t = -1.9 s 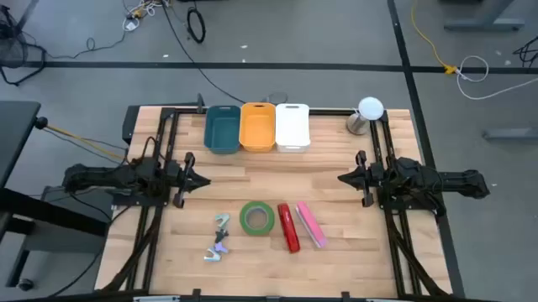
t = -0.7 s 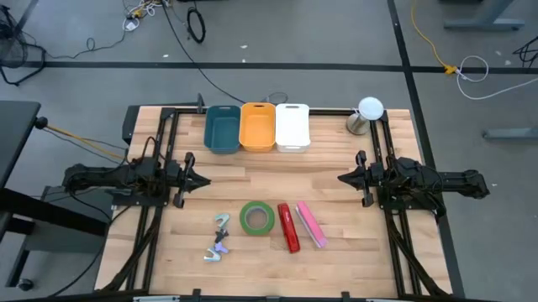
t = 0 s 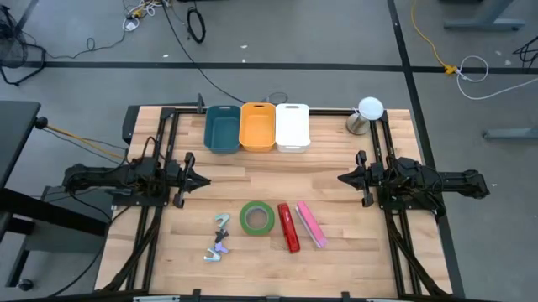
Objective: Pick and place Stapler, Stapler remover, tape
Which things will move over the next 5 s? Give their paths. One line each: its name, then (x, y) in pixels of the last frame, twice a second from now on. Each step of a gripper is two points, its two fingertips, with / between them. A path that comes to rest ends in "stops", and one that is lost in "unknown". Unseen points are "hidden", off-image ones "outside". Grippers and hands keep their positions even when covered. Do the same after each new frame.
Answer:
robot's right gripper: (337, 178)/(337, 178) (337, 178)/(337, 178) (337, 178)/(337, 178) (337, 178)/(337, 178) (337, 178)/(337, 178) (337, 178)/(337, 178) (338, 178)/(338, 178) (341, 168)/(341, 168) (359, 152)/(359, 152) (370, 135)/(370, 135) (377, 123)/(377, 123)

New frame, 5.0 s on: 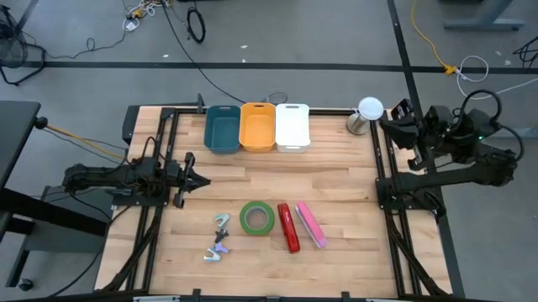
robot's right gripper: (377, 123)/(377, 123) (361, 129)/(361, 129) (342, 140)/(342, 140) (324, 165)/(324, 165) (312, 176)/(312, 176) (310, 170)/(310, 170) (309, 176)/(309, 176) (304, 214)/(304, 214) (308, 224)/(308, 222) (314, 224)/(319, 216) (313, 230)/(320, 217)

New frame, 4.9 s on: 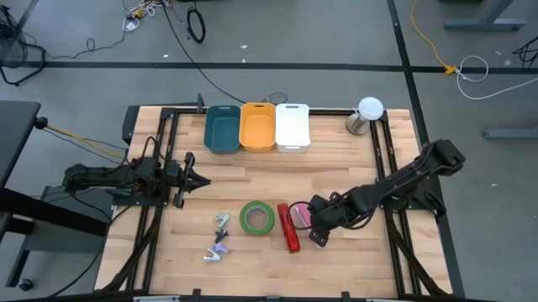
pink stapler: (311, 224) (311, 224) (311, 224) (311, 225) (312, 225) (309, 220) (298, 175) (297, 136) (298, 116) (296, 115) (295, 121)
robot's right gripper: (313, 229)/(320, 217) (309, 231)/(316, 219) (304, 227)/(312, 215) (306, 224)/(315, 213) (307, 222)/(313, 216) (304, 217)/(309, 212) (291, 178)/(295, 171) (294, 135)/(299, 130) (295, 112)/(301, 109) (292, 112)/(298, 109) (290, 122)/(295, 119)

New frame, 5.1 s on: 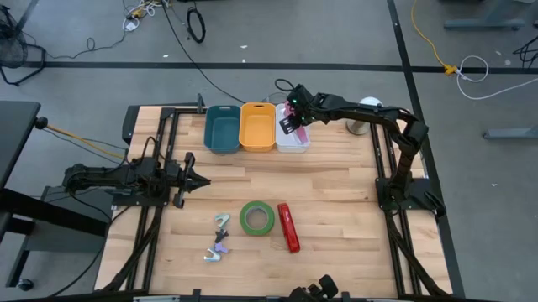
robot's right gripper: (290, 123)/(296, 119) (288, 126)/(296, 121) (284, 124)/(292, 119) (278, 139)/(285, 133) (279, 164)/(285, 156) (279, 190)/(284, 181) (282, 216)/(289, 208) (283, 222)/(292, 215) (283, 219)/(292, 212) (285, 225)/(294, 218) (288, 230)/(297, 224)

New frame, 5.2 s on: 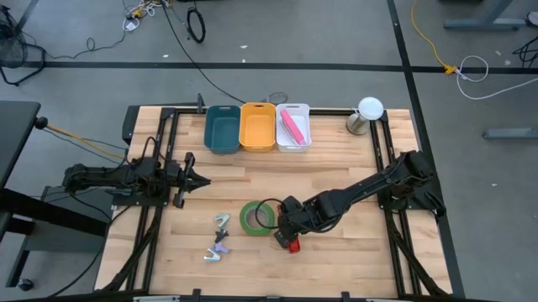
robot's right gripper: (284, 233)/(292, 226) (285, 231)/(293, 223) (295, 177)/(304, 170) (295, 139)/(305, 131) (290, 154)/(301, 144) (284, 183)/(295, 173) (284, 210)/(295, 200) (281, 222)/(293, 213) (282, 224)/(295, 216) stops

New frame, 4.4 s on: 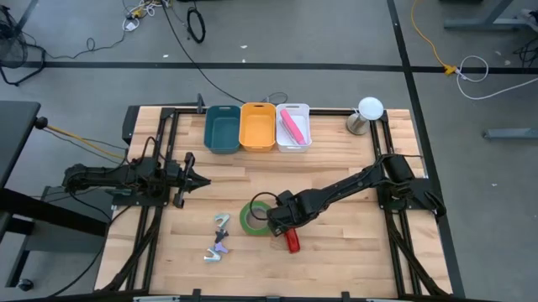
red stapler: (288, 227) (289, 224) (290, 221) (291, 217) (293, 188) (292, 154) (289, 123) (286, 111) (286, 118) (287, 122) (287, 124)
robot's right gripper: (283, 224)/(295, 217) (283, 224)/(292, 219) (284, 223)/(291, 219) (285, 212)/(291, 209) (289, 188)/(295, 184) (291, 148)/(298, 144) (287, 121)/(293, 117) (283, 110)/(290, 107) (282, 117)/(289, 114) (284, 124)/(291, 121) (284, 124)/(290, 122)

